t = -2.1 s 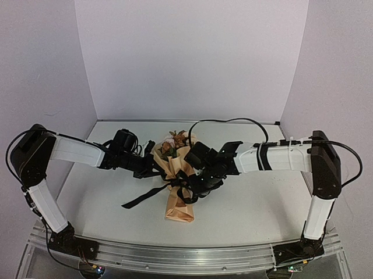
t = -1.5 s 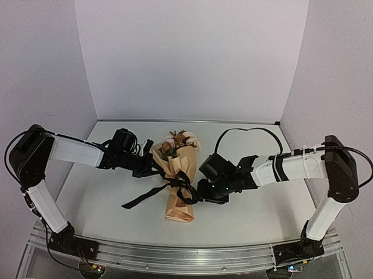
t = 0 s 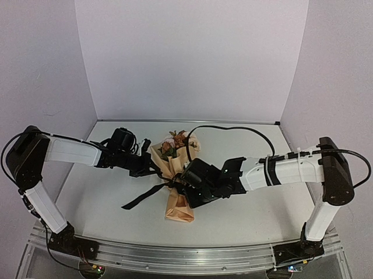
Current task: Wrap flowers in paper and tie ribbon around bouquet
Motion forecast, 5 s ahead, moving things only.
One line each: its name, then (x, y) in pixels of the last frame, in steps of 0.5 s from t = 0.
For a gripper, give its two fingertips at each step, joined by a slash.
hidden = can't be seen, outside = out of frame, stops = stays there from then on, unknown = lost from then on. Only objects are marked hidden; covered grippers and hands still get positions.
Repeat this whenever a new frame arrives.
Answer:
left gripper: (161, 170)/(159, 173) (158, 169)/(156, 171) (150, 171)/(149, 173) (142, 174)/(140, 176) (134, 176)/(133, 179) (128, 177)/(127, 180) (127, 177)/(125, 180) (130, 176)/(128, 178) (133, 175)/(131, 177) (134, 174)/(132, 177) (131, 170)/(125, 175)
right gripper: (182, 187)/(185, 192) (190, 189)/(192, 193) (196, 192)/(197, 195) (201, 194)/(202, 198) (206, 196)/(207, 200) (208, 195)/(210, 198) (213, 194)/(215, 197) (220, 194)/(223, 196) (226, 194)/(230, 196) (207, 184)/(212, 187) (194, 186)/(198, 190)

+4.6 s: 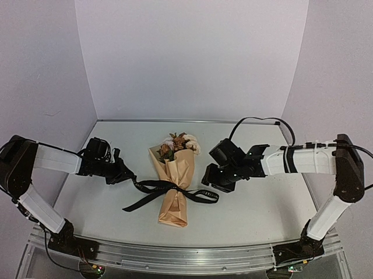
left gripper: (134, 174)/(132, 177) (130, 169)/(124, 175) (164, 166)/(161, 169) (172, 172)/(169, 176) (179, 179)/(176, 182) (183, 183)/(180, 186) (182, 182)/(178, 185) (180, 182)/(177, 185) (176, 180)/(172, 183) (169, 162)/(163, 166) (141, 176)/(132, 181)
right gripper: (202, 183)/(207, 185) (192, 187)/(196, 191) (194, 185)/(197, 190) (195, 185)/(198, 189) (197, 185)/(200, 188) (201, 185)/(203, 188) (209, 185)/(211, 187) (215, 186)/(217, 188) (219, 181)/(221, 183) (208, 174)/(216, 177) (204, 179)/(210, 182)

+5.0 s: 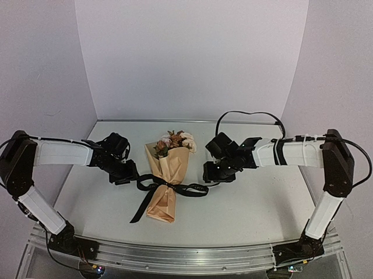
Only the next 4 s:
left gripper: (139, 177)/(130, 183) (141, 179)/(134, 184) (142, 179)/(137, 183) (141, 178)/(139, 182) (138, 170)/(135, 174) (133, 173)/(129, 177) (132, 172)/(126, 176) (133, 143)/(126, 149) (127, 120)/(122, 128)
right gripper: (204, 180)/(210, 183) (198, 185)/(203, 191) (197, 189)/(202, 198) (198, 188)/(202, 194) (203, 186)/(205, 190) (205, 186)/(208, 192) (207, 184)/(211, 192) (215, 166)/(220, 173) (241, 143)/(243, 154)

